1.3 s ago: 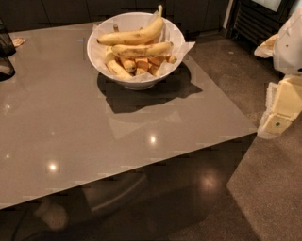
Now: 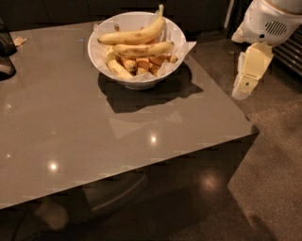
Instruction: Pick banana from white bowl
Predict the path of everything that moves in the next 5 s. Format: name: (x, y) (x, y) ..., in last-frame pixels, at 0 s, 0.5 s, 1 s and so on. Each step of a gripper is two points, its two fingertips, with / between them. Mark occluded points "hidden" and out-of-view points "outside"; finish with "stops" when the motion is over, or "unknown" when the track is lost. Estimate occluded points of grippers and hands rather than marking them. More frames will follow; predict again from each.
robot gripper: (238, 96)/(233, 39) (231, 90)/(229, 32) (221, 75)/(219, 16) (215, 72)/(213, 14) (206, 67)/(204, 12) (194, 61)/(192, 17) (184, 52)/(181, 27) (178, 49)/(174, 24) (169, 46)/(163, 23) (161, 49)/(154, 25) (155, 53)/(148, 30)

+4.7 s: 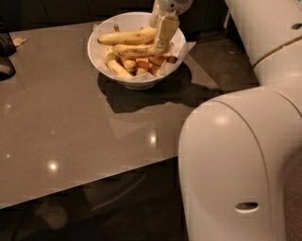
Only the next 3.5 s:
brown-spotted banana: (142, 50) (142, 50) (142, 50) (142, 50) (143, 50) (143, 48) (141, 44) (139, 39)
curved yellow banana with long stem: (135, 35) (135, 35) (135, 35) (135, 36) (135, 36) (135, 37) (137, 42) (138, 48)
robot gripper: (159, 49)/(151, 25) (155, 56)/(148, 33) (154, 63)/(147, 41) (153, 63)/(148, 44) (152, 62)/(149, 44) (152, 60)/(148, 43) (150, 56)/(146, 39) (148, 52)/(144, 35)

